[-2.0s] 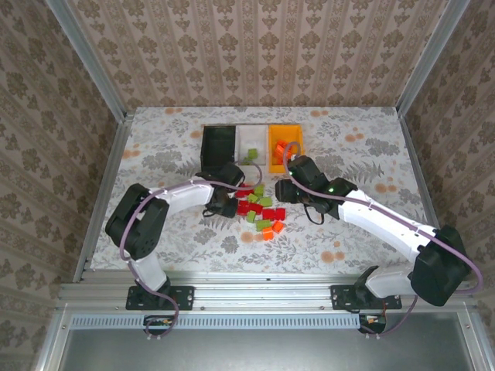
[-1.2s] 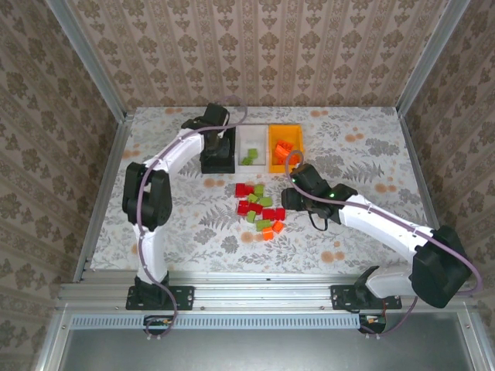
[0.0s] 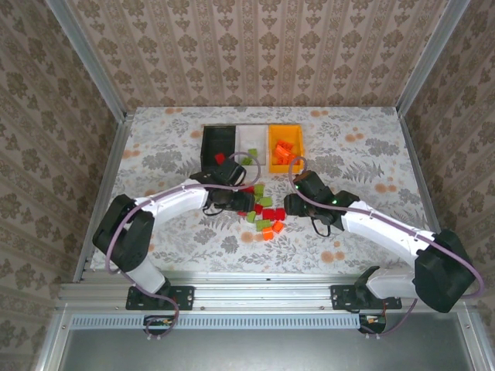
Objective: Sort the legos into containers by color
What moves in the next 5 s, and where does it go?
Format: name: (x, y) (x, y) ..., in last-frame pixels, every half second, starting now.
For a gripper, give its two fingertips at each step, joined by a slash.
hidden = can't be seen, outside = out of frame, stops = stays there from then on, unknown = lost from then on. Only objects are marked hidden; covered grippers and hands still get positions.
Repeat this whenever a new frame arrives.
red lego brick: (243, 208) (243, 208) hidden hidden hidden hidden hidden hidden hidden hidden (213, 160)
robot's left gripper: (231, 204)/(249, 206) (235, 206)/(249, 207) (229, 209)/(241, 210) (230, 201)/(245, 202) (229, 206)/(241, 207) (229, 211)/(239, 212) (231, 208)/(239, 209) (231, 206)/(238, 207) (223, 190)/(230, 191) (216, 149)/(224, 149) (215, 152)/(232, 149)
robot's right gripper: (289, 203)/(304, 202) (289, 202)/(304, 202) (288, 204)/(302, 203) (287, 205)/(301, 204) (285, 206)/(300, 205) (285, 207)/(299, 206) (285, 207)/(299, 206) (284, 208)/(299, 207) (282, 205)/(297, 204) (277, 199)/(292, 198) (270, 193)/(285, 191)

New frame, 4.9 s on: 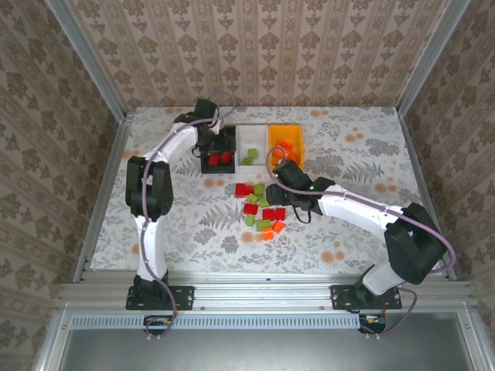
green lego brick: (252, 199) (252, 199) hidden hidden hidden hidden hidden hidden hidden hidden (261, 159)
robot's left gripper: (216, 152)/(232, 150) (197, 174)/(215, 171) (182, 215)/(203, 210) (185, 216)/(205, 210) (186, 221)/(205, 214) (186, 222)/(206, 215) (188, 223)/(207, 215) (191, 230)/(205, 217) (192, 232)/(204, 219) (192, 233)/(206, 219) (194, 231)/(209, 217)
robot's right gripper: (272, 194)/(287, 192) (254, 188)/(267, 187) (252, 185)/(265, 183) (252, 191)/(267, 189) (244, 199)/(256, 195) (246, 203)/(253, 201) (242, 198)/(247, 196) (251, 154)/(256, 153) (250, 151)/(255, 150) (245, 153)/(258, 150) (248, 215)/(263, 208)

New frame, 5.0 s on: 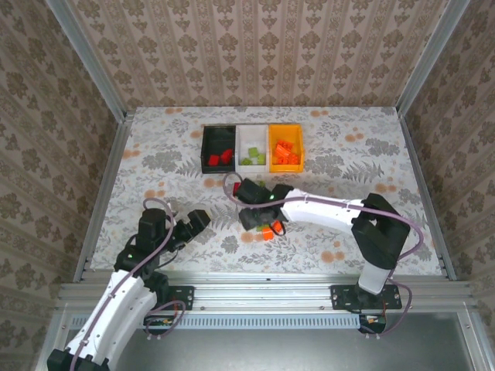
small red lego brick: hidden (249, 189) (249, 189) (249, 189) hidden (249, 189) (249, 189) (249, 189) (240, 190) stops
robot's left gripper: (194, 231)/(209, 217) (195, 230)/(209, 217) (195, 231)/(210, 218) (195, 231)/(210, 218) (196, 229)/(210, 215) (209, 208)/(221, 192) (205, 205)/(217, 190) (201, 220)/(212, 206) (196, 226)/(207, 211) stops
robot's right gripper: (248, 219)/(263, 212) (242, 227)/(255, 223) (242, 223)/(252, 219) (242, 220)/(249, 217) (237, 205)/(244, 202) (252, 149)/(258, 148) (247, 152)/(259, 149) (262, 177)/(271, 175) (250, 186)/(264, 183) stops

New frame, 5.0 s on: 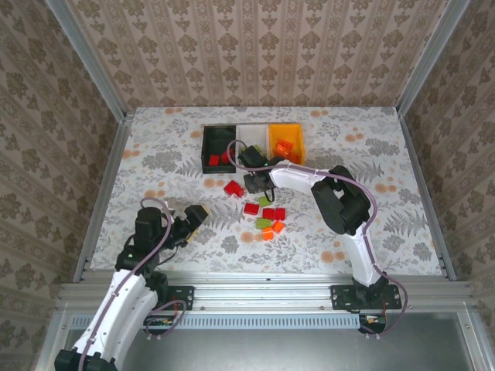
robot's left gripper: (197, 228)/(208, 212) (199, 222)/(211, 205) (205, 204)/(216, 188) (202, 206)/(214, 190) (194, 233)/(205, 216) (192, 237)/(201, 220) (192, 239)/(201, 220) (190, 224)/(200, 204) (190, 217)/(201, 199) (190, 215)/(201, 197) (191, 230)/(201, 212)
robot's right gripper: (253, 186)/(261, 184) (250, 162)/(258, 160) (251, 150)/(259, 148) (246, 155)/(258, 151) (231, 195)/(244, 187) (233, 192)/(243, 187) (237, 194)/(246, 188) (215, 153)/(226, 148) (218, 152)/(230, 147) (211, 162)/(225, 154) (224, 187)/(241, 177)

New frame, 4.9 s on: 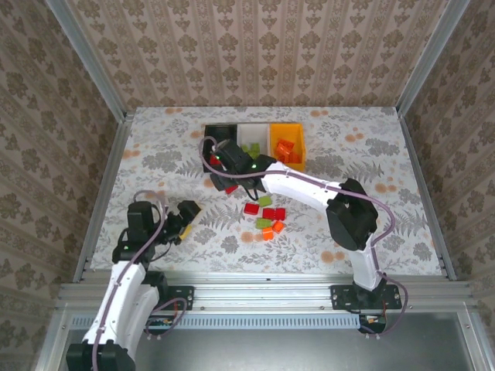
red lego brick: (230, 186) hidden hidden hidden hidden hidden (221, 159) hidden (221, 159) stops
robot's left gripper: (190, 225)/(200, 208) (191, 234)/(200, 216) (191, 235)/(200, 217) (191, 237)/(201, 218) (190, 234)/(200, 215) (185, 218)/(195, 199) (186, 209)/(195, 189) (186, 204)/(195, 185) (201, 211)/(214, 197) (220, 227)/(237, 216) (218, 226)/(236, 214)
robot's right gripper: (219, 177)/(236, 168) (223, 195)/(242, 184) (222, 196)/(240, 185) (223, 191)/(235, 184) (226, 189)/(236, 183) (214, 166)/(225, 160) (214, 149)/(224, 144) (216, 153)/(231, 146) (242, 174)/(257, 167) (280, 208)/(296, 205) (279, 211)/(292, 210)

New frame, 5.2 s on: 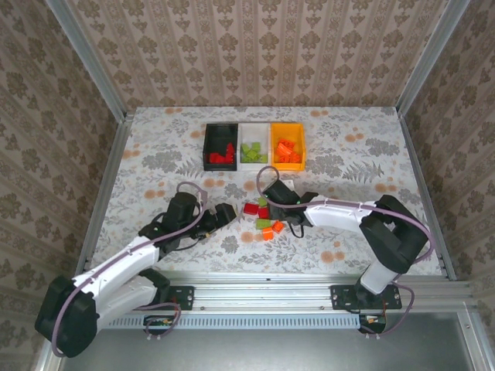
red lego brick: (264, 213) (258, 213) hidden hidden hidden hidden hidden hidden (215, 151) stops
robot's left gripper: (217, 225)/(235, 214) (214, 225)/(231, 214) (212, 225)/(229, 213) (207, 227)/(224, 215) (198, 226)/(213, 211) (187, 221)/(198, 202) (190, 217)/(200, 199) (190, 216)/(200, 199) (198, 222)/(210, 207) (204, 228)/(218, 213) (201, 227)/(216, 212)
robot's right gripper: (274, 209)/(288, 207) (266, 207)/(280, 206) (253, 211)/(266, 207) (251, 216)/(261, 211) (252, 213)/(261, 208) (214, 157)/(224, 153) (214, 147)/(223, 143) (211, 148)/(225, 142) (246, 184)/(261, 178) (261, 234)/(279, 230) (260, 232)/(270, 229)

